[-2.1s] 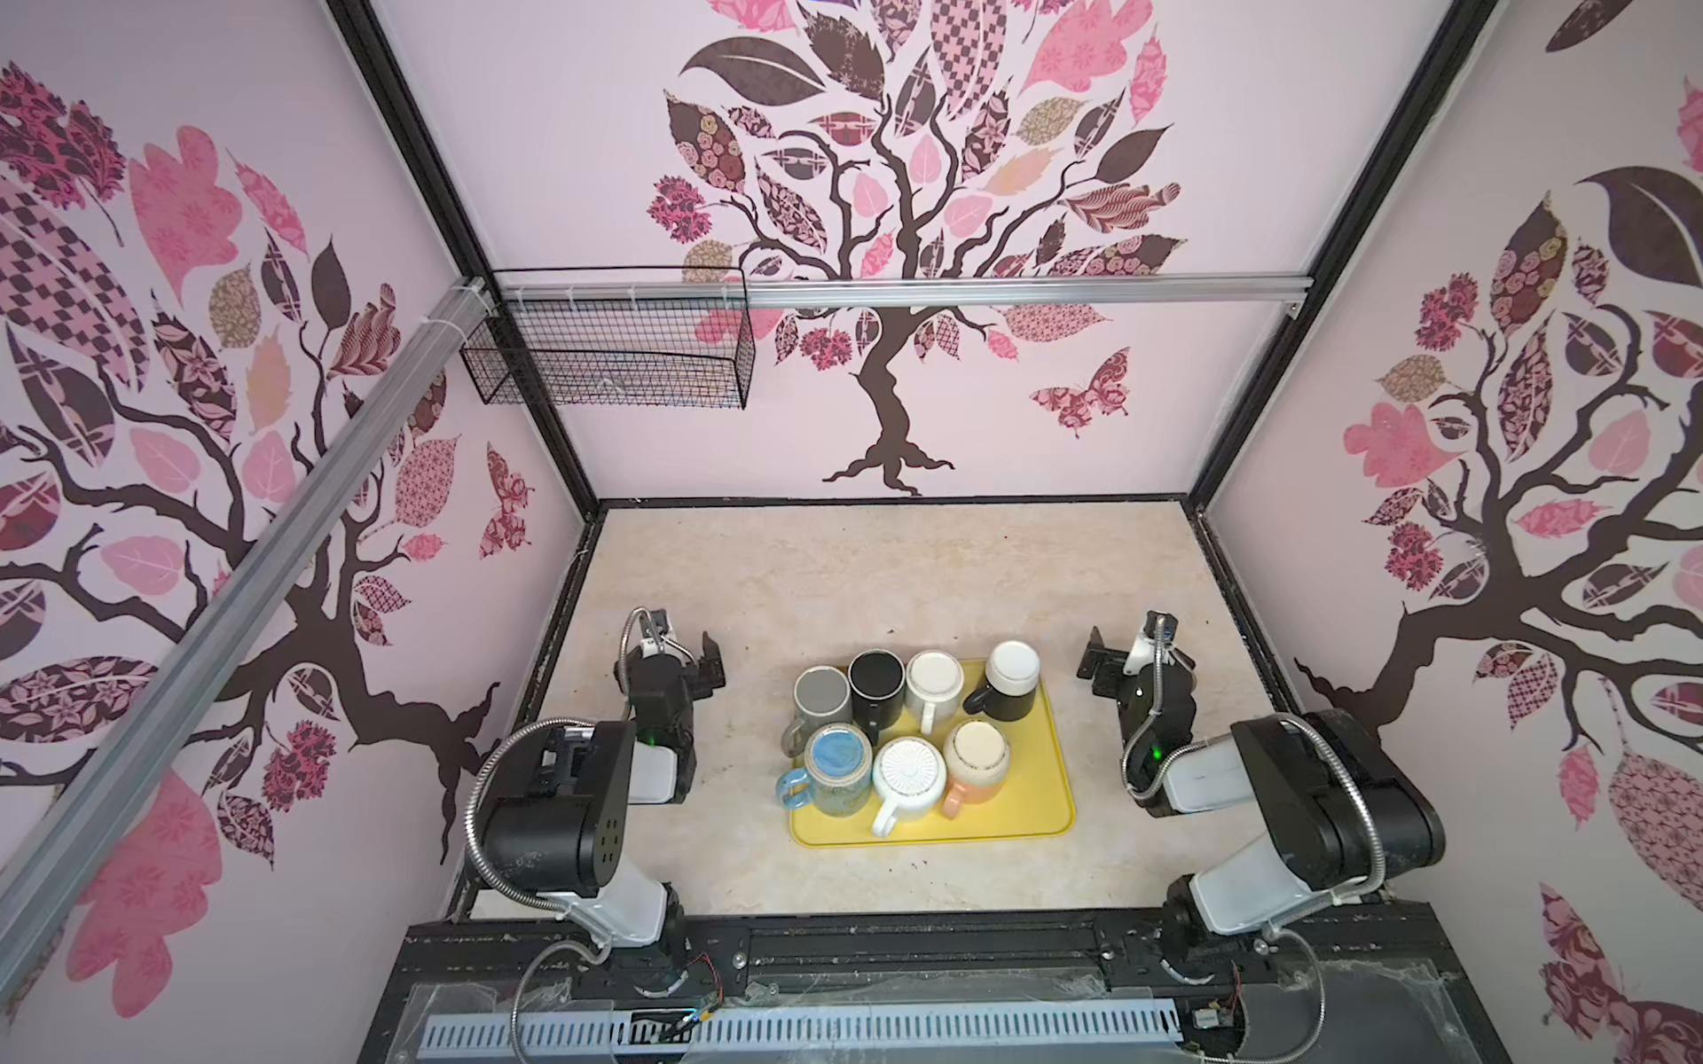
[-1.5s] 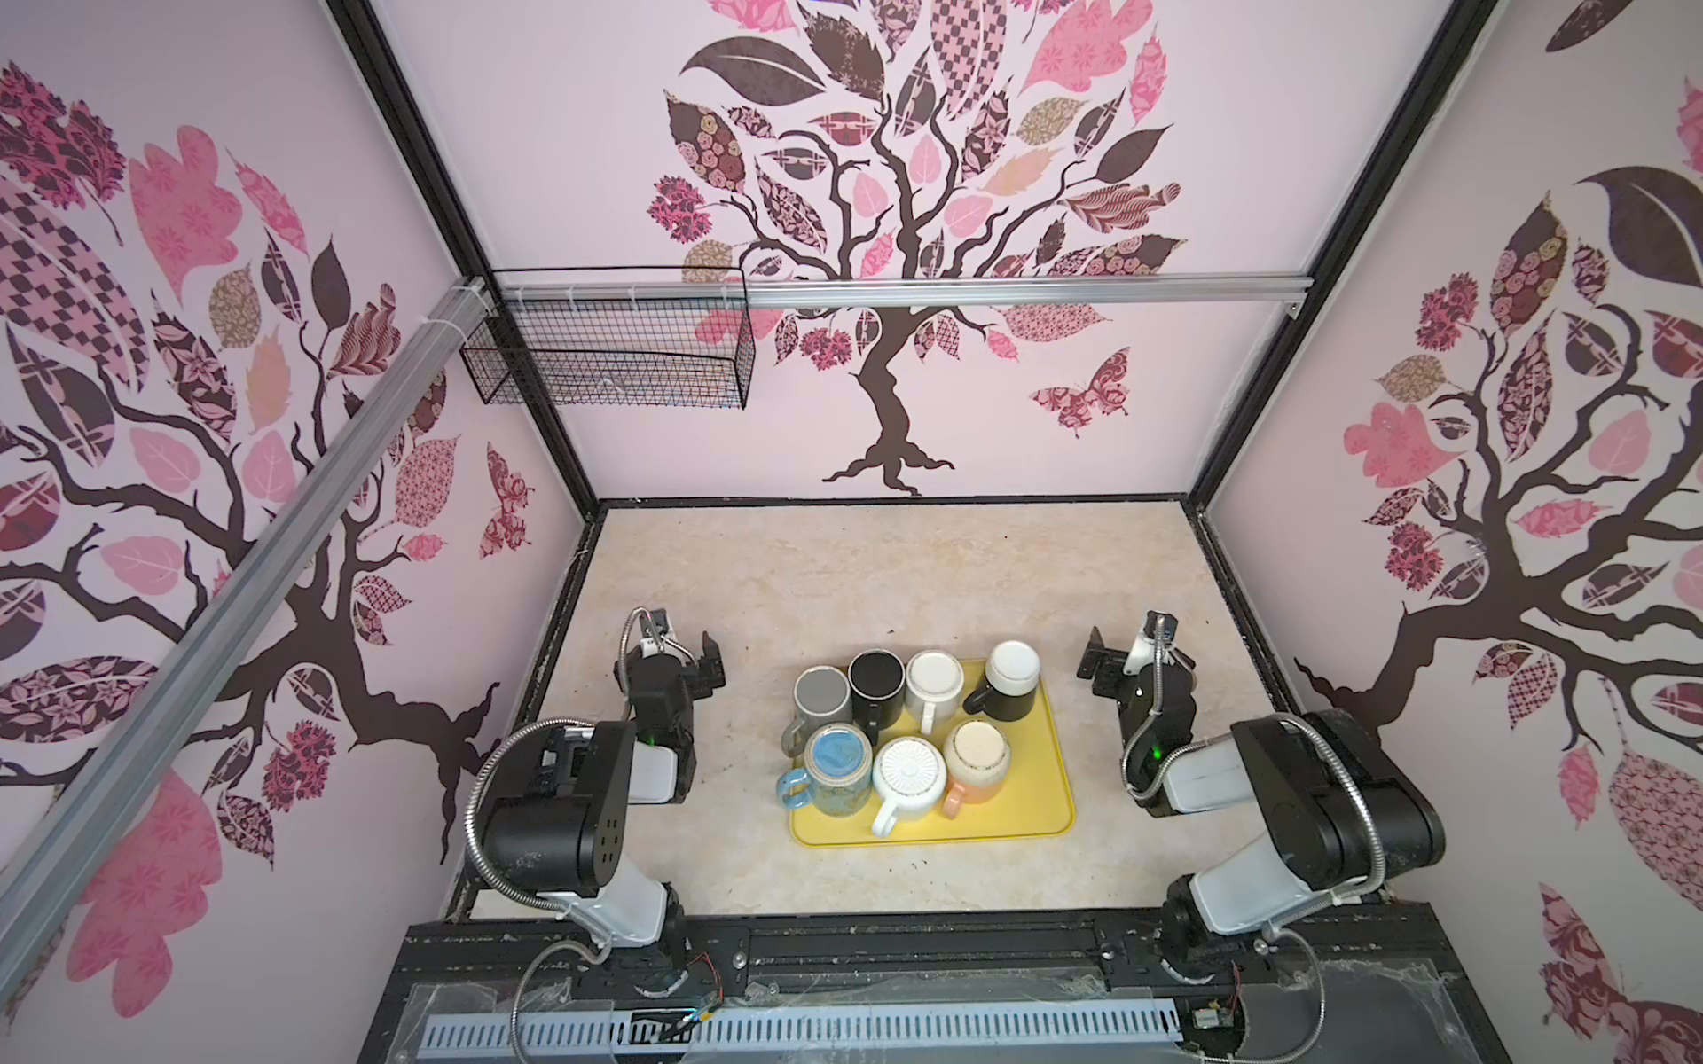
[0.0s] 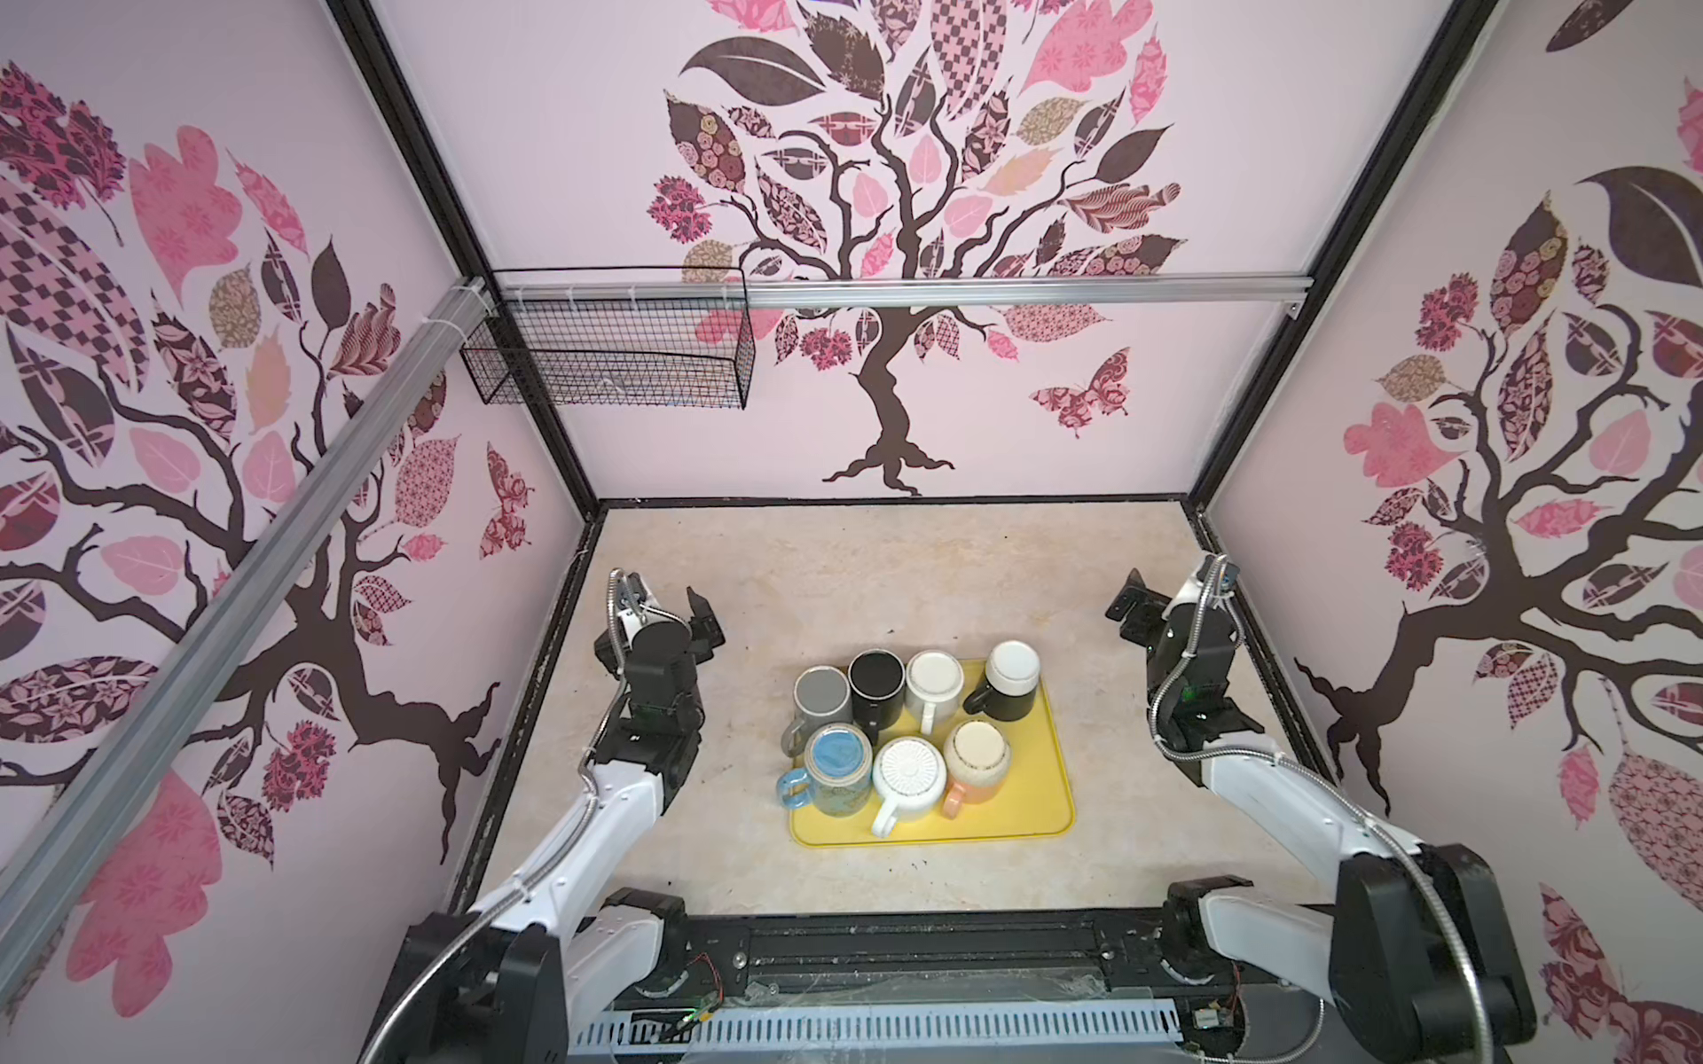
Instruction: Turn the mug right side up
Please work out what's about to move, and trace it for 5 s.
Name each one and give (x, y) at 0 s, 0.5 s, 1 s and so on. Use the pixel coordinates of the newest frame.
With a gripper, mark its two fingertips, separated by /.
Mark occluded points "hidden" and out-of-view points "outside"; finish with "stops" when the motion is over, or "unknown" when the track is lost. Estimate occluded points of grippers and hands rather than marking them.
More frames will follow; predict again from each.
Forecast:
left gripper: (599, 638)/(692, 588) (742, 662)/(775, 642) (780, 725)/(795, 751) (807, 760)/(819, 793) (821, 756)/(840, 782) (825, 758)/(846, 782) (820, 763)/(846, 785) (809, 771)/(833, 793) (807, 772)/(830, 791) (813, 768)/(837, 784) (821, 762)/(843, 778)
right gripper: (1134, 569)/(1232, 614) (1017, 619)/(1051, 651) (1006, 668)/(1018, 700) (997, 671)/(1010, 703) (993, 673)/(1006, 705) (993, 673)/(1006, 705) (995, 673)/(1009, 705) (993, 673)/(1006, 705) stops

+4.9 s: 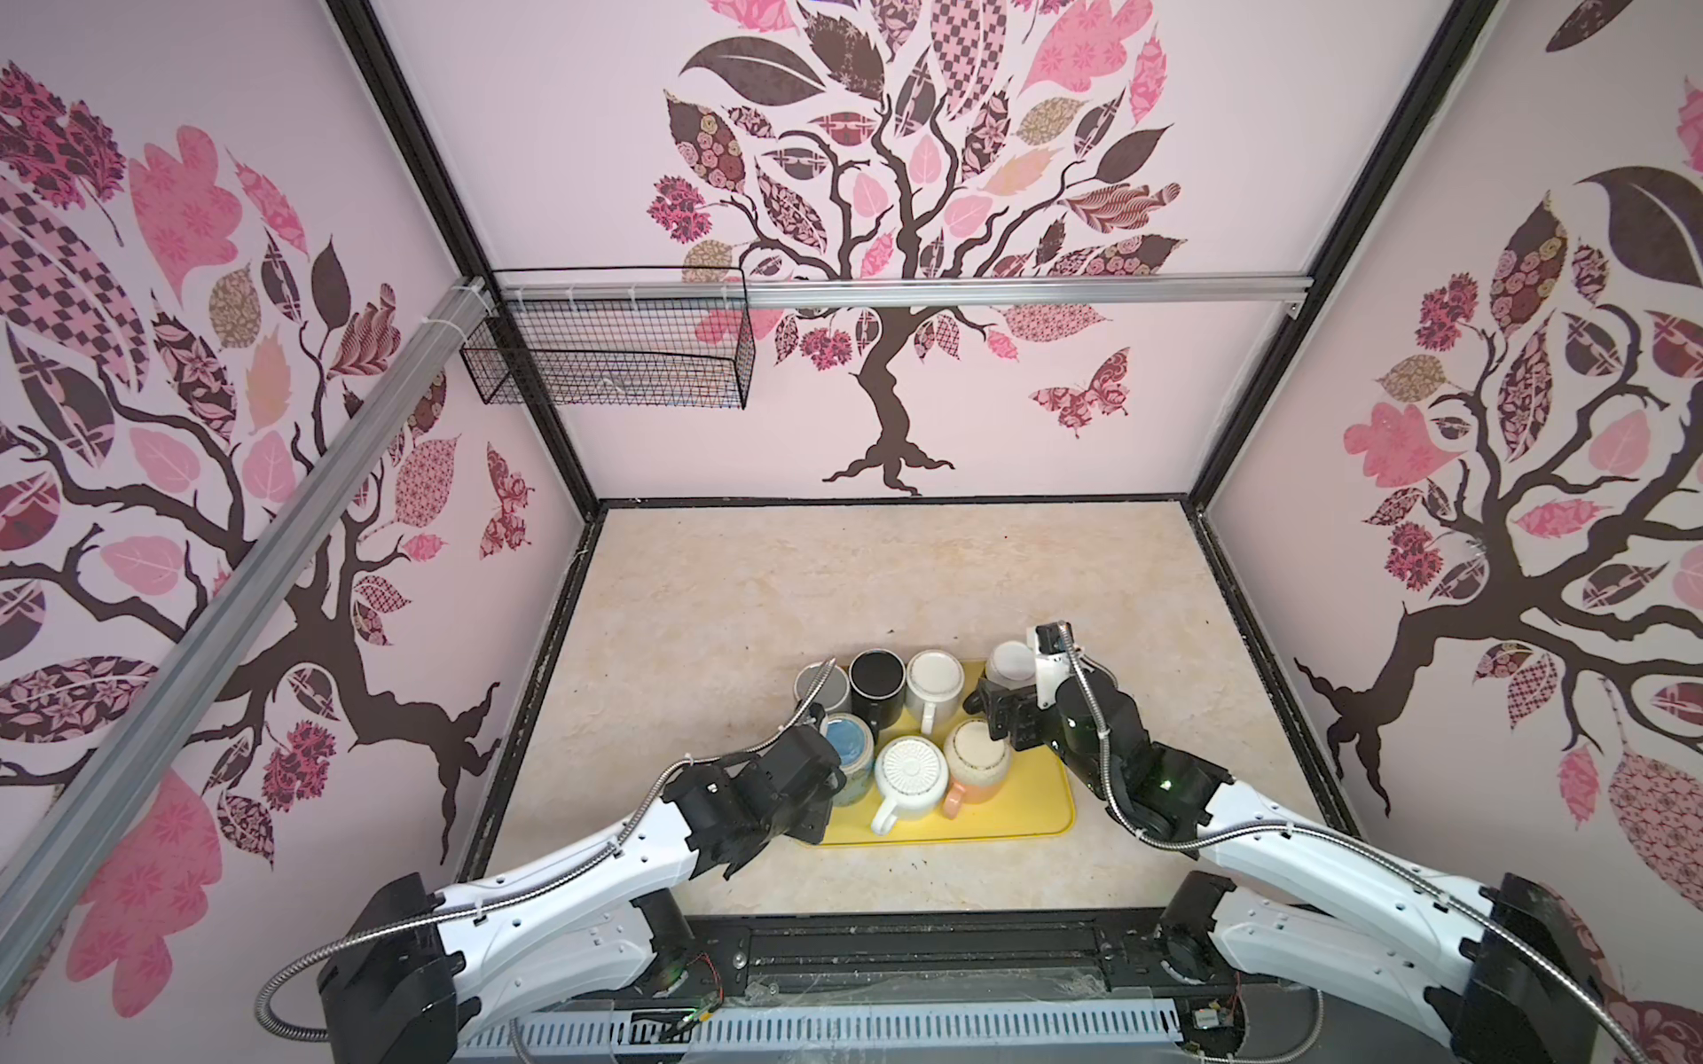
blue butterfly mug: (838, 761) (838, 758) (834, 753) (831, 748) (838, 744) (841, 693) (841, 617) (875, 599) (904, 603) (910, 597) (891, 611)
left gripper: (820, 763)/(841, 779) (827, 758)/(849, 771) (833, 758)/(853, 771) (838, 758)/(856, 771) (852, 768)/(870, 781) (827, 736)/(844, 746) (820, 678)/(838, 678) (859, 660)/(875, 668) (890, 660)/(906, 670) (897, 653)/(913, 664) (873, 667)/(889, 675)
right gripper: (982, 681)/(995, 713) (982, 681)/(995, 713) (982, 682)/(995, 714) (982, 683)/(995, 715) (982, 682)/(995, 714) (978, 677)/(992, 711) (961, 681)/(958, 697) (934, 665)/(947, 683) (934, 661)/(938, 681) (923, 649)/(930, 672) (906, 657)/(918, 677)

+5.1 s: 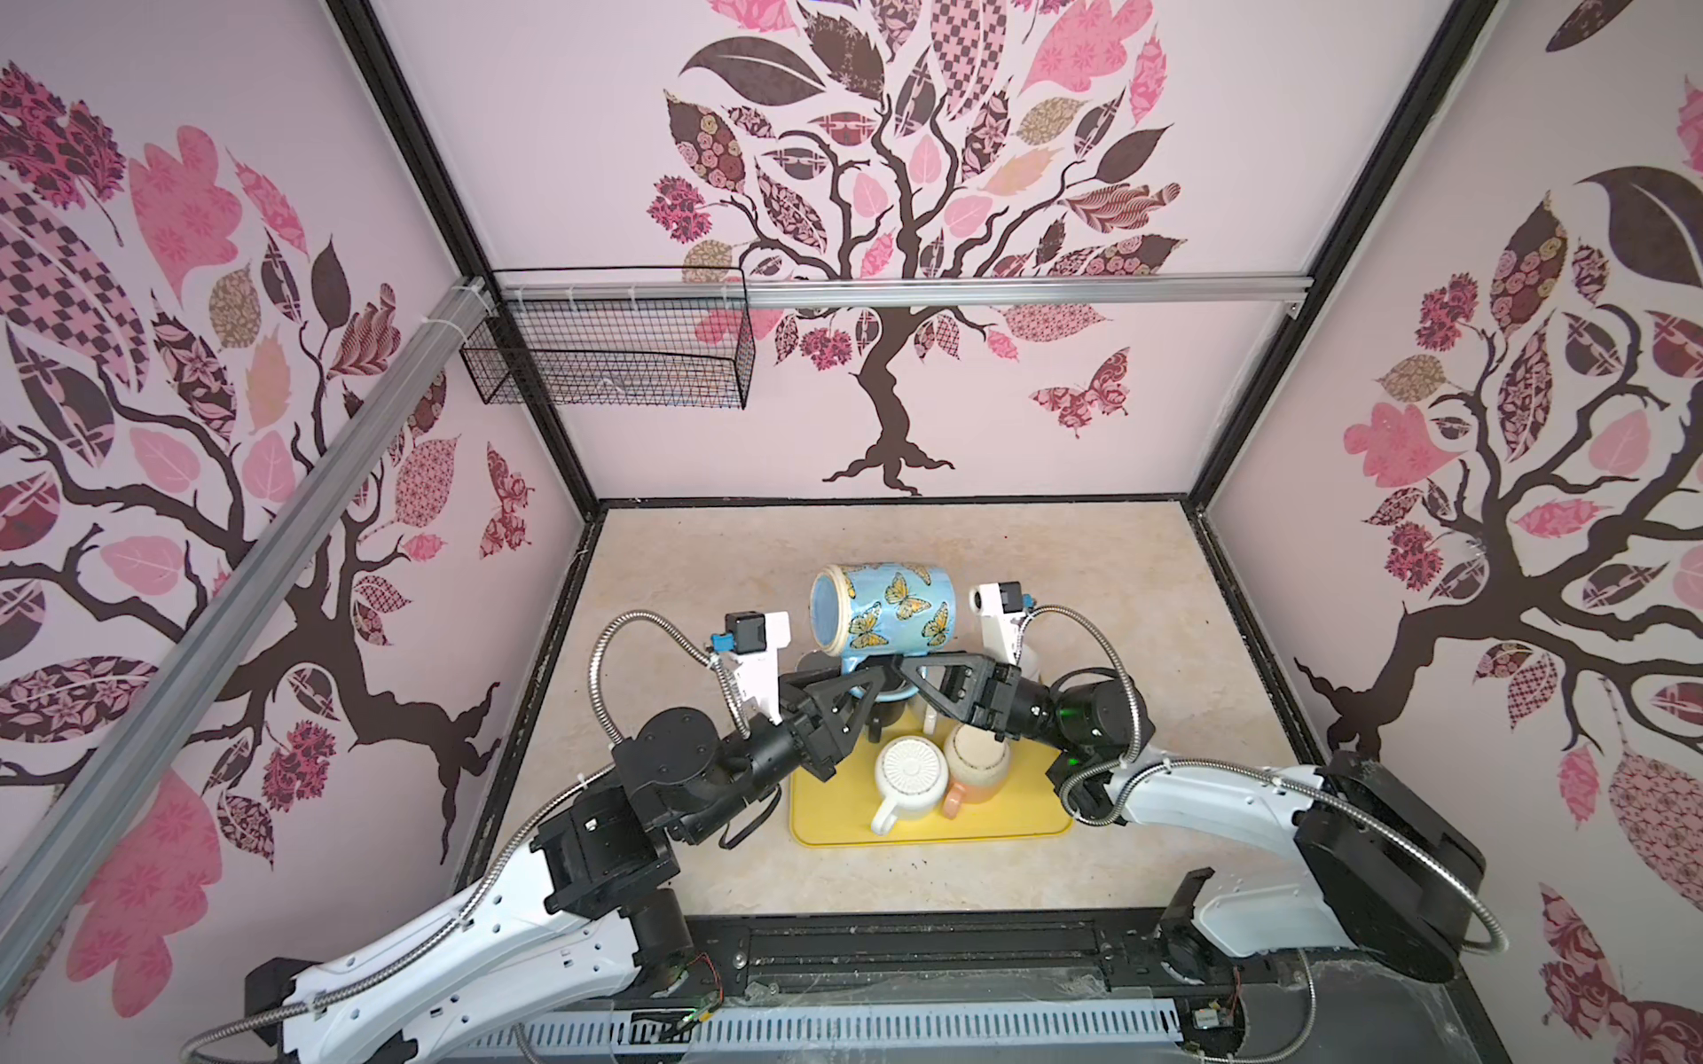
blue butterfly mug: (886, 614) (889, 604) (894, 591) (891, 596) (897, 548) (1014, 489) (1080, 567) (1083, 583) (1083, 593) stops
left gripper: (868, 670)/(884, 678) (857, 662)/(870, 673) (865, 652)/(878, 662) (862, 660)/(878, 670) (809, 697)/(849, 702) (796, 694)/(825, 697) stops
right gripper: (902, 660)/(915, 678) (897, 649)/(910, 668) (902, 636)/(913, 652) (891, 641)/(902, 654) (905, 585)/(913, 598) (1017, 521)/(1027, 537) (1078, 585)/(1091, 593) (1080, 601)/(1094, 609) (1080, 612)/(1094, 620) (1078, 624)/(1094, 632) (1032, 617)/(1052, 636)

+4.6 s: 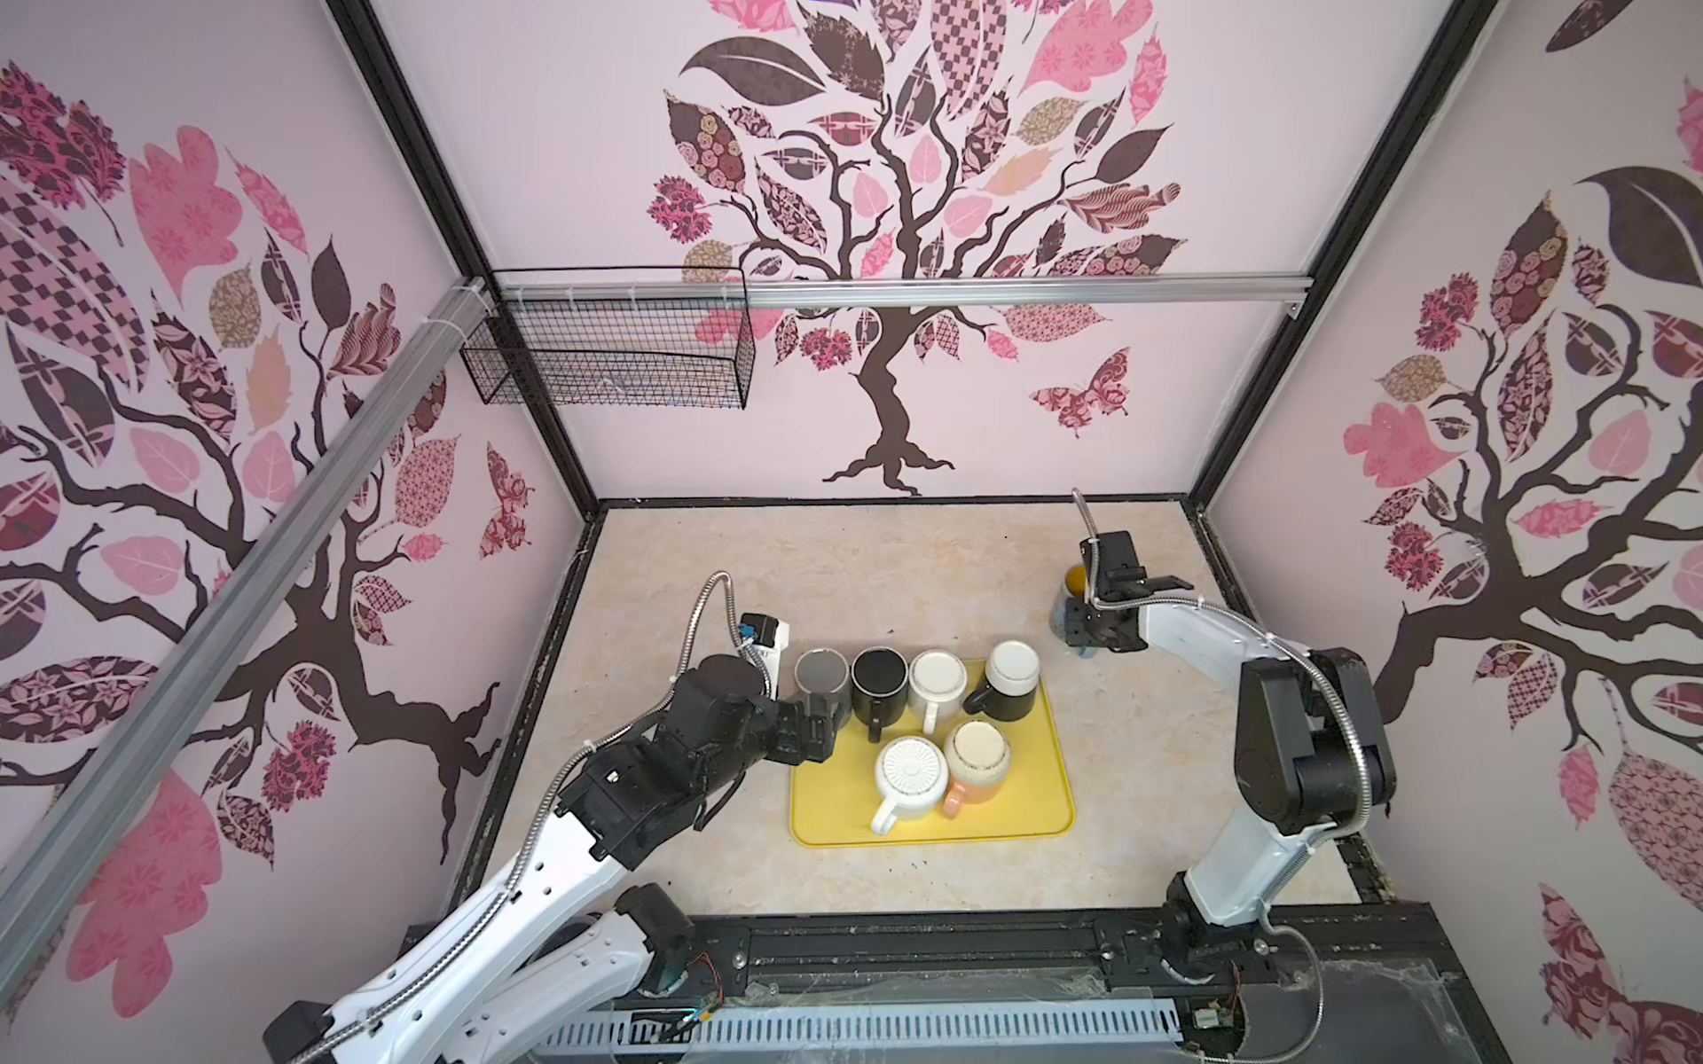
left gripper: (809, 697)/(835, 702) (809, 695)/(834, 701) (810, 688)/(833, 698) (812, 680)/(834, 698) (809, 665)/(830, 687) (809, 652)/(828, 677) (812, 661)/(833, 685) (811, 687)/(836, 707) (808, 704)/(842, 718) stops
right gripper: (1078, 625)/(1094, 633) (1025, 616)/(1046, 636) (997, 617)/(1018, 647) (1006, 628)/(1025, 660) (1003, 626)/(1022, 658) (999, 629)/(1018, 661) (998, 633)/(1017, 665) stops

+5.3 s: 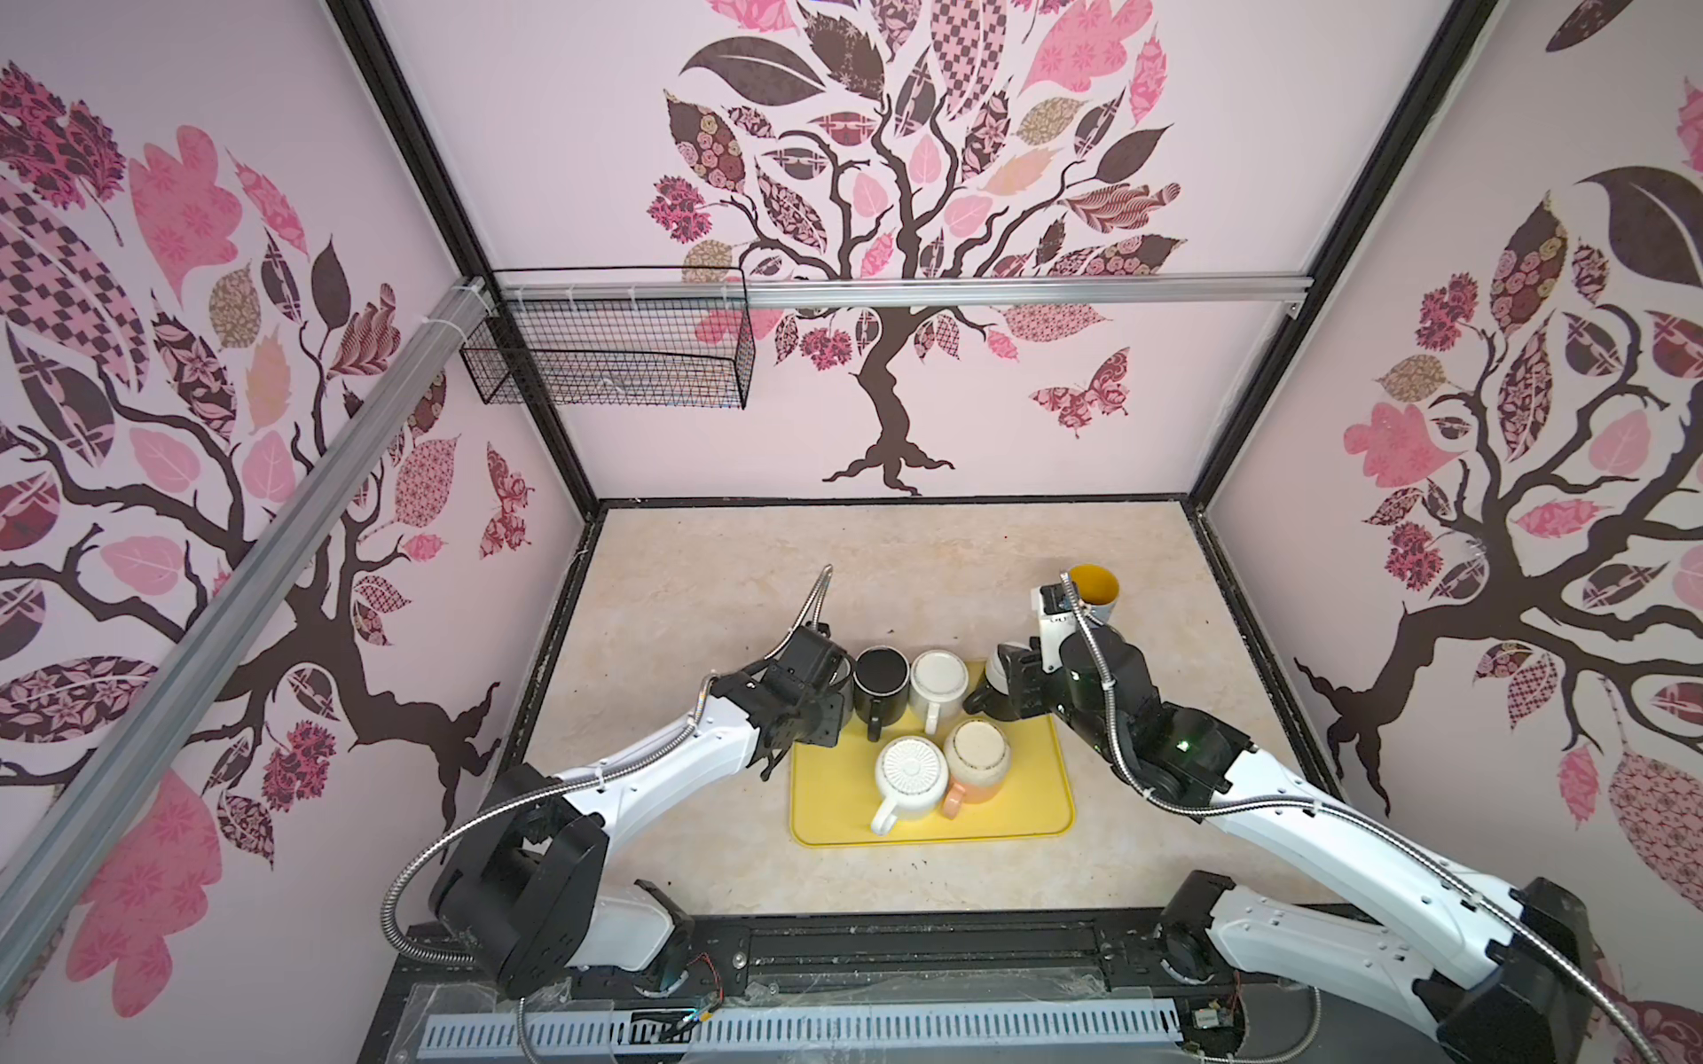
gray mug: (825, 686) (825, 681) (825, 678) (826, 671) (802, 633) (826, 595) (847, 571) (865, 578) (878, 580) (874, 583) (865, 588)
left gripper: (809, 702)/(841, 710) (812, 702)/(835, 710) (812, 702)/(830, 708) (816, 695)/(832, 701) (799, 671)/(815, 676) (811, 640)/(827, 644) (837, 616)/(853, 621) (854, 621)/(870, 626) (868, 625)/(881, 633) (866, 629)/(884, 649) (855, 645)/(883, 670)
right gripper: (998, 644)/(1011, 676) (993, 646)/(1006, 678) (985, 646)/(1001, 681) (981, 649)/(997, 684) (966, 654)/(982, 687) (932, 670)/(948, 692) (915, 651)/(931, 677) (903, 645)/(918, 669) (894, 622)/(902, 646) (884, 623)/(897, 647) (874, 627)/(884, 642)

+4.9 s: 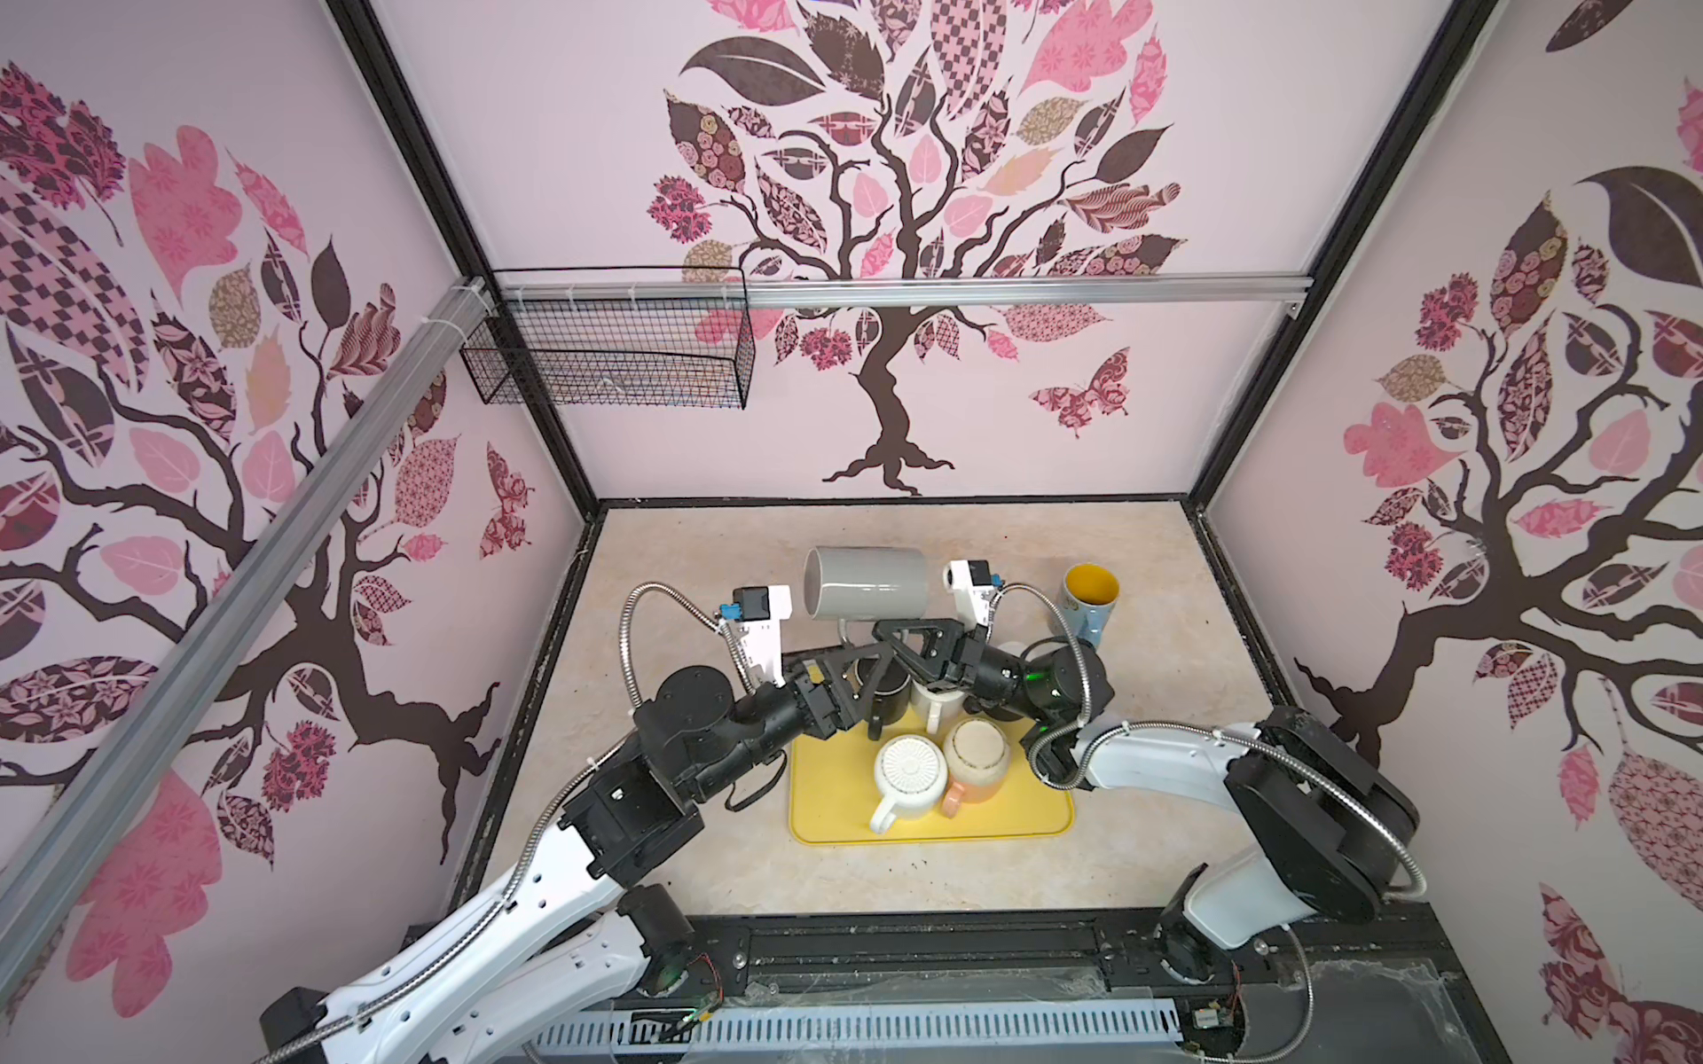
gray mug: (868, 585) (857, 601) (900, 563) (949, 539) (995, 548) (1022, 575) (1019, 593) (1025, 597) stops
left gripper: (860, 644)/(886, 668) (835, 649)/(873, 678) (815, 680)/(852, 685) (804, 697)/(840, 690) (801, 702)/(835, 697) (804, 708)/(838, 705) (806, 713)/(838, 710) (812, 716)/(844, 713) (816, 718)/(848, 715) (812, 721)/(847, 718) (809, 730)/(844, 727)
right gripper: (876, 625)/(886, 641) (868, 636)/(878, 646) (913, 596)/(923, 606) (954, 568)/(966, 577) (987, 572)/(1001, 580) (1019, 593)/(1032, 601) (1019, 609)/(1032, 617) (1025, 613)/(1039, 621) (1029, 619)/(1043, 627) (1030, 615)/(1052, 623) (1007, 612)/(1038, 629)

